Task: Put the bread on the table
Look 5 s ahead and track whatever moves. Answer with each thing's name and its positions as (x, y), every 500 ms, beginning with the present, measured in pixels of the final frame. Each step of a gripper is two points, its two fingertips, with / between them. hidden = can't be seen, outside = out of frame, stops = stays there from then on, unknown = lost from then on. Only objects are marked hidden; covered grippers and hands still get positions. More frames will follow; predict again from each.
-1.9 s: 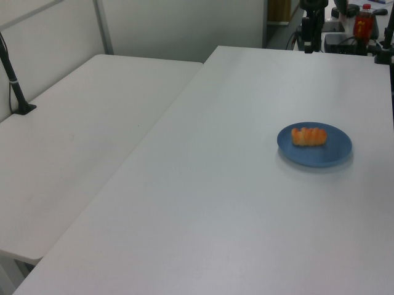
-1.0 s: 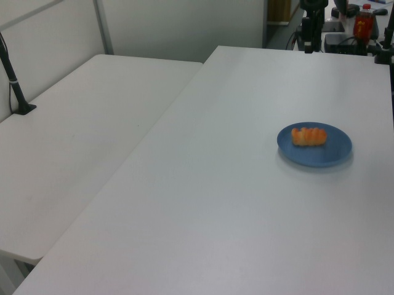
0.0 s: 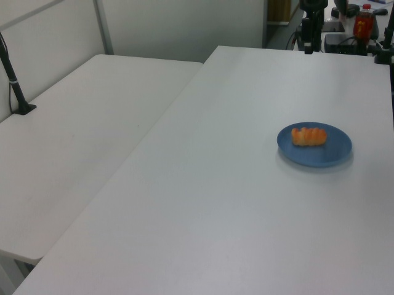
gripper: (317, 43)/(309, 54) (316, 45)/(309, 56) (317, 49)/(310, 60) (318, 68)/(312, 80) (308, 87)/(303, 100) (309, 102)/(305, 115) (311, 107)/(307, 120) (306, 114)/(303, 128) (307, 122)/(304, 136) (309, 126)/(307, 140) (308, 130)/(305, 143)

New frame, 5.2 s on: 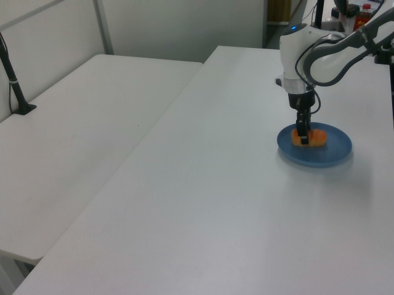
golden bread: (309, 138) (308, 137) (306, 130) (314, 87) (308, 83) (305, 132) (311, 200) (306, 238) (305, 255) (302, 259) (302, 259)
gripper: (307, 132)/(305, 143) (306, 135)/(305, 141) (303, 130)/(303, 132) (312, 88)/(311, 89) (305, 82)/(304, 83) (303, 131)/(302, 133) (311, 201)/(311, 204) (301, 236)/(300, 240) (304, 252)/(303, 258) (304, 239)/(297, 261) (302, 217)/(293, 243)

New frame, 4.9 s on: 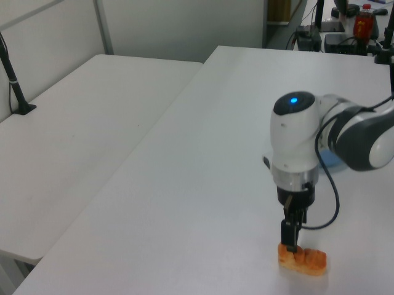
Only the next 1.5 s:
gripper: (302, 224)/(292, 251) (299, 157)/(289, 179) (301, 83)/(290, 98) (315, 47)/(305, 58)

